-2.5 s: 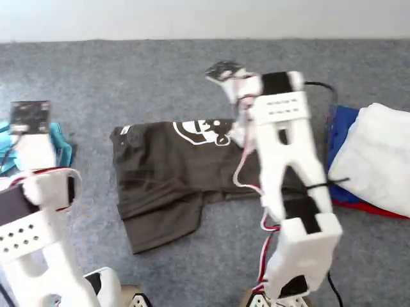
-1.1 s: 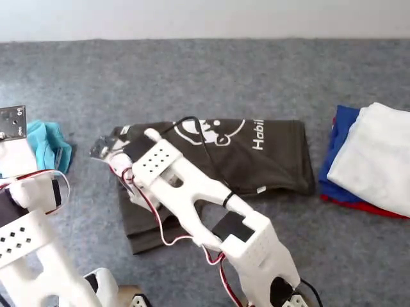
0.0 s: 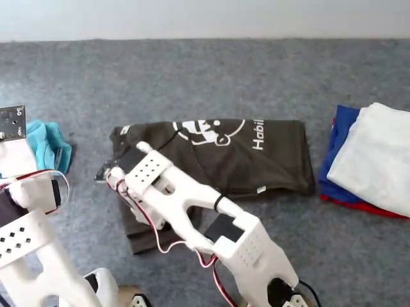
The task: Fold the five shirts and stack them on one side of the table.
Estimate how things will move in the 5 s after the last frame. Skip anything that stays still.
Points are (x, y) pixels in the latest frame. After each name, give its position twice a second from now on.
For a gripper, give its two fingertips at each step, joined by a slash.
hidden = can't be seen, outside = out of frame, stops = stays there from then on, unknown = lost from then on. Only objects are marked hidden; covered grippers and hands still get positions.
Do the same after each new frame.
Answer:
right gripper: (170, 221)/(182, 206) (164, 231)/(176, 215) (162, 223)/(173, 207) (169, 223)/(179, 209) (162, 222)/(172, 207) (161, 225)/(168, 214) (165, 225)/(172, 215) (169, 225)/(175, 216) (168, 223)/(176, 212) (168, 229)/(175, 219) (169, 232)/(174, 224)

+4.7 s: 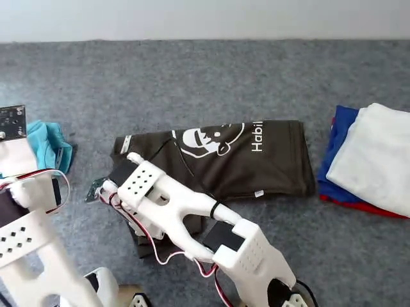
left gripper: (31, 186)/(42, 184) (31, 186)/(42, 184) (27, 183)/(37, 181) (1, 203)/(9, 199) (1, 203)/(9, 199) (1, 203)/(9, 199) (3, 204)/(11, 200) stops
right gripper: (170, 234)/(175, 226) (168, 230)/(173, 223) (181, 180)/(188, 173) (151, 183)/(158, 175) (142, 171)/(149, 164) (145, 203)/(152, 193) (146, 232)/(155, 217) (148, 248)/(157, 232) (148, 249)/(157, 234) (147, 245)/(157, 229) (146, 241)/(156, 224)

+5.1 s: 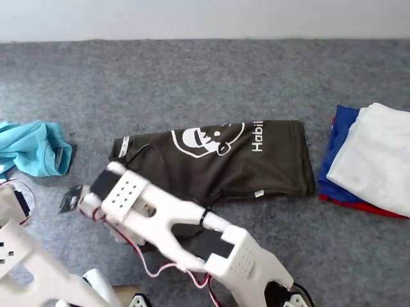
dark brown printed T-shirt: (202, 177) (202, 177) (202, 177) (202, 177) (204, 173) (206, 168) (208, 166) (211, 165) stops
right gripper: (146, 240)/(156, 223) (146, 250)/(155, 234) (153, 255)/(157, 246) (157, 251)/(161, 245) (158, 226)/(162, 220) (160, 199)/(164, 194) (168, 184)/(174, 178) (177, 169)/(183, 162) (189, 169)/(196, 163) (204, 181)/(211, 175) (269, 166)/(276, 162)

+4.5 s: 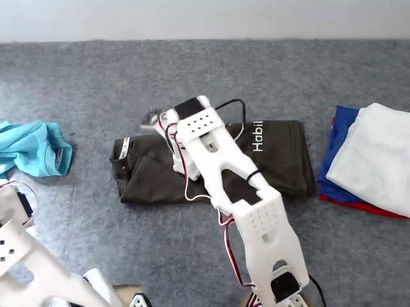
right gripper: (204, 181)/(211, 175) (269, 166)/(276, 162) (298, 157)/(306, 153) (300, 138)/(307, 134) (301, 133)/(308, 129) (304, 155)/(314, 152) (318, 180)/(329, 173) (297, 168)/(310, 161) (318, 175)/(328, 169) (307, 164)/(322, 161) (297, 160)/(310, 158)

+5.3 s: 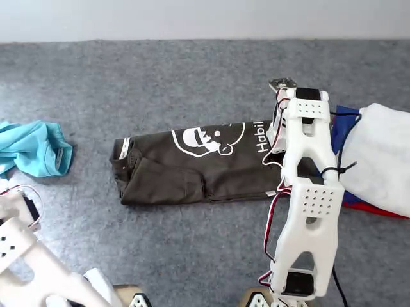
dark brown printed T-shirt: (215, 164) (215, 161) (215, 153) (179, 161) (174, 162) (176, 162) (175, 162) (173, 163) stops
right gripper: (291, 162)/(297, 161) (290, 152)/(297, 150) (268, 127)/(274, 123) (171, 153)/(176, 149) (153, 160)/(161, 152) (194, 159)/(201, 152) (178, 174)/(184, 167) (155, 171)/(161, 164) (164, 168)/(170, 161) (159, 161)/(165, 155) (224, 141)/(230, 136)

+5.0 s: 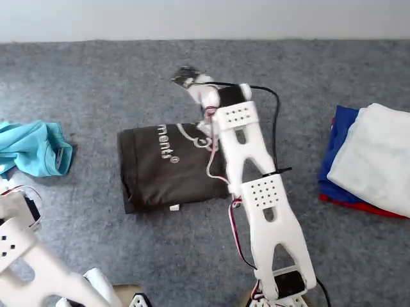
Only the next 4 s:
dark brown printed T-shirt: (173, 166) (175, 164) (175, 164) (176, 165) (177, 166) (192, 171) (216, 167) (226, 163) (226, 163)
right gripper: (224, 141)/(230, 136) (219, 137)/(226, 131) (212, 155)/(227, 149) (209, 182)/(230, 174) (211, 189)/(224, 184) (240, 183)/(246, 179) (271, 158)/(276, 152) (279, 139)/(289, 131) (268, 139)/(282, 134)

